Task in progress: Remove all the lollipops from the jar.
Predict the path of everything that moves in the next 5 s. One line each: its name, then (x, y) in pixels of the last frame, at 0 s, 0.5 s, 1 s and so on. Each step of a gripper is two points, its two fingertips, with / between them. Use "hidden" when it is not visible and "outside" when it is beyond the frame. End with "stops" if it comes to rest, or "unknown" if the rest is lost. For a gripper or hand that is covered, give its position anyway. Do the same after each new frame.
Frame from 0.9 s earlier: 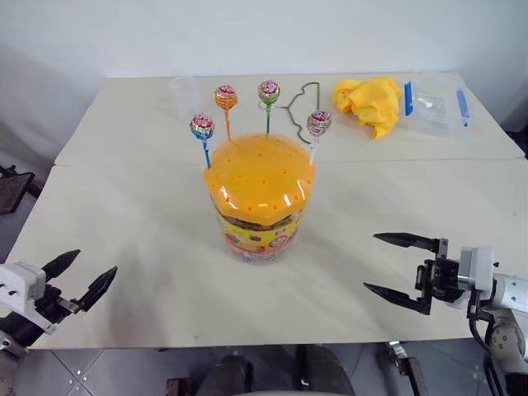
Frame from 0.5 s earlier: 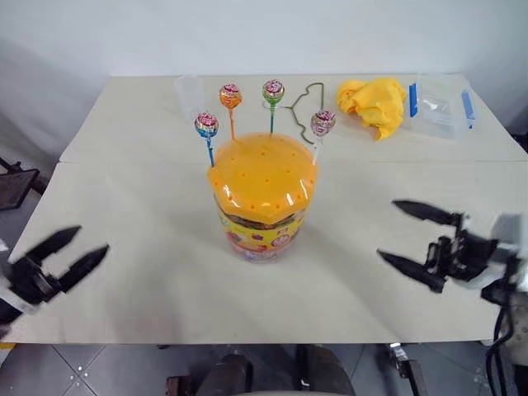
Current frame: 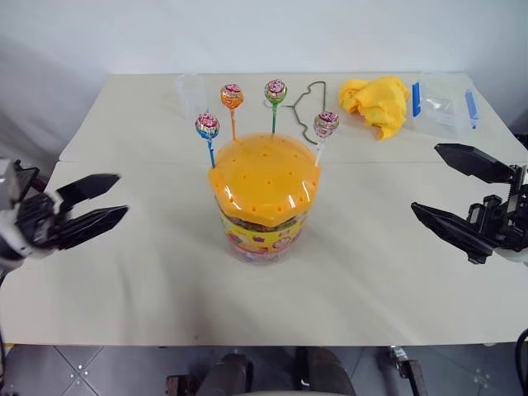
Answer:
blue lollipop: (209, 138) (194, 139) (134, 203) (75, 267) (74, 275) (91, 264) (103, 260) (104, 256) (99, 258) (106, 254) (84, 254)
orange lollipop: (233, 109) (218, 109) (219, 109) (220, 108) (221, 108) (218, 108) (207, 110) (207, 92) (148, 112) (120, 233) (108, 247)
pink lollipop with white stick: (325, 135) (312, 134) (313, 134) (314, 134) (317, 133) (313, 133) (302, 133) (307, 132) (301, 133) (309, 132) (309, 132)
green lollipop: (276, 104) (261, 103) (263, 103) (265, 102) (269, 102) (265, 102) (252, 102) (257, 101) (251, 101) (259, 101) (259, 100)
left gripper: (120, 176)/(129, 207) (226, 136)/(230, 167) (160, 198)/(163, 215) (94, 259)/(97, 263) (107, 231)/(113, 240) (150, 159)/(160, 181) (205, 96)/(221, 125) (215, 86)/(223, 99) (161, 111)/(164, 113) (129, 230)/(132, 231) (94, 213)/(110, 222)
right gripper: (434, 147)/(411, 204) (405, 159)/(384, 218) (395, 167)/(379, 225) (386, 174)/(374, 231) (391, 176)/(379, 232) (418, 158)/(400, 211) (441, 139)/(417, 190) (434, 139)/(409, 190) (417, 140)/(395, 193) (385, 165)/(373, 215) (382, 178)/(373, 225)

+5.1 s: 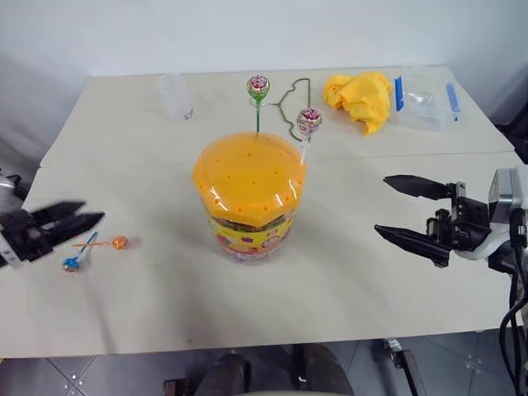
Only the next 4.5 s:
pink lollipop with white stick: (308, 132) (301, 132) (297, 132) (298, 124) (407, 162) (400, 228) (397, 229) (395, 230) (394, 230) (401, 229)
green lollipop: (258, 100) (251, 101) (247, 101) (243, 100) (248, 100) (246, 101) (241, 100) (236, 100) (260, 79) (338, 28)
left gripper: (86, 202)/(105, 214) (120, 200)/(129, 232) (137, 192)/(145, 229) (142, 188)/(151, 225) (154, 188)/(164, 231) (153, 191)/(165, 232) (142, 185)/(156, 225) (130, 180)/(148, 218) (132, 176)/(151, 214) (145, 172)/(162, 214)
right gripper: (383, 179)/(375, 226) (349, 131)/(339, 178) (307, 133)/(299, 166) (291, 139)/(287, 144) (403, 168)/(401, 171) (408, 225)/(394, 240) (337, 173)/(322, 191) (266, 120)/(250, 142) (261, 81)/(250, 95) (332, 34)/(329, 39)

